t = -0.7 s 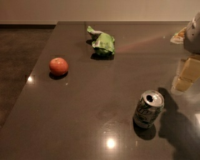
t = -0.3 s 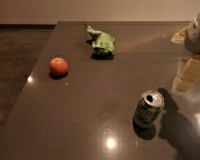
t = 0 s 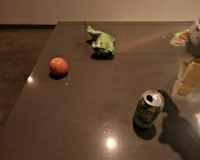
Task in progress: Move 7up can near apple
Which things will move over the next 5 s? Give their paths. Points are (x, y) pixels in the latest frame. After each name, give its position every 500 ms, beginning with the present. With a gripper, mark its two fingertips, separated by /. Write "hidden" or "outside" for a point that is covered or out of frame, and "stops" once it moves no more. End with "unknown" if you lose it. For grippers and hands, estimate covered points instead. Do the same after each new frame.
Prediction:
green 7up can: (148, 109) (148, 109) (148, 109) (148, 109) (148, 110) (147, 108) (142, 102) (127, 92) (119, 86) (111, 81) (100, 75)
robot gripper: (171, 43)/(176, 97) (165, 54)/(173, 112) (157, 64)/(167, 124) (149, 73)/(160, 134) (144, 84)/(151, 129) (141, 90)/(144, 117) (138, 84)/(138, 109) (126, 73)/(122, 99) (119, 67)/(112, 92) (111, 63)/(104, 87) (100, 59)/(92, 80)

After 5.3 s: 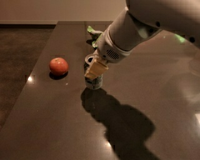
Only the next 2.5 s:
green 7up can: (93, 72) (86, 68) (81, 67) stops
robot gripper: (93, 57)/(85, 76) (86, 54)/(78, 72) (82, 53)/(73, 70) (79, 52)/(71, 69) (83, 53)/(70, 71) (86, 54)/(69, 74)

